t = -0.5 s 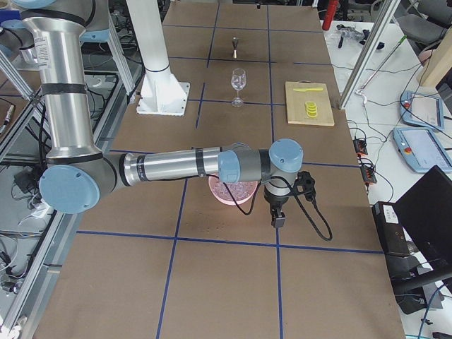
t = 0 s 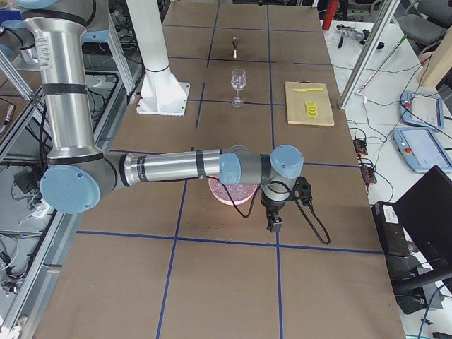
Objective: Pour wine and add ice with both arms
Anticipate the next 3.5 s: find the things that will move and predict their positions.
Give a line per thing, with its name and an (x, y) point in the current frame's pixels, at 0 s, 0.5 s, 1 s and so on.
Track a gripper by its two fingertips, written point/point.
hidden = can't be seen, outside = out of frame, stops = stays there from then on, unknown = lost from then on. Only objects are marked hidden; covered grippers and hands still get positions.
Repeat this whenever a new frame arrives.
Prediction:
robot's left gripper: (259, 4)/(256, 9) (261, 1)/(258, 6) (259, 1)/(256, 6) (259, 1)/(256, 6) outside/(258, 1) stops

